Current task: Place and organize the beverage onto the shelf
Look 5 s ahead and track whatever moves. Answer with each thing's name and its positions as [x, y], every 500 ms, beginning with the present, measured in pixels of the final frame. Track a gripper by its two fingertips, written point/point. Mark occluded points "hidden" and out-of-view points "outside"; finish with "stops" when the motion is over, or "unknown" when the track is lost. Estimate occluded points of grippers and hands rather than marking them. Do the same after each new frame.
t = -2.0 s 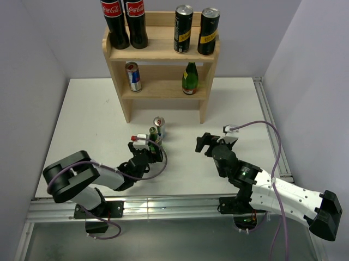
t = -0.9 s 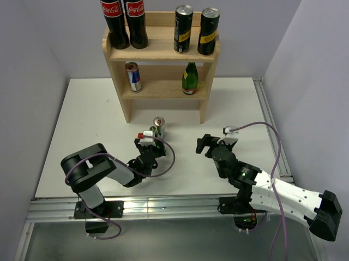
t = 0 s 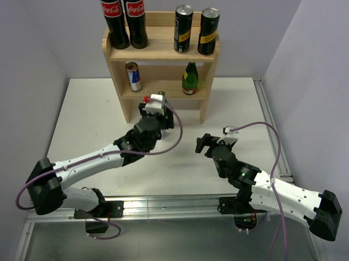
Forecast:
green glass bottle: [162, 108] [171, 83] [175, 79] [176, 77] [177, 77] [178, 77] [179, 77] [177, 77] stops
robot's left gripper: [156, 107]/[172, 110] [165, 83]/[180, 86] [168, 81]/[183, 84] [169, 78]/[184, 81] [171, 77]/[186, 79] [171, 77]/[186, 79] [170, 75]/[188, 78] [165, 78]/[184, 80] [154, 91]/[174, 94] [149, 132]/[167, 134] [155, 132]/[172, 133]

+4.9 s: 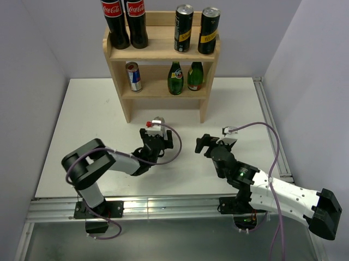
silver and blue Red Bull can: [160, 128] [159, 126] [154, 98] [152, 78] stops
robot's left gripper: [154, 133]/[171, 134] [157, 126]/[165, 126] [151, 102]/[162, 102] [148, 76]/[159, 76] [149, 80]/[160, 80] [143, 76]/[163, 76] [141, 78]/[161, 78] [143, 91]/[163, 92] [138, 109]/[159, 111] [116, 106]/[138, 106] [116, 110]/[138, 110]
robot's right gripper: [198, 138]/[216, 141] [198, 138]/[216, 141] [198, 139]/[216, 141] [198, 139]/[216, 141] [198, 138]/[216, 141] [198, 139]/[216, 141] [198, 139]/[216, 141] [198, 139]/[216, 142] [200, 128]/[219, 130] [227, 103]/[246, 104] [223, 109]/[244, 108]

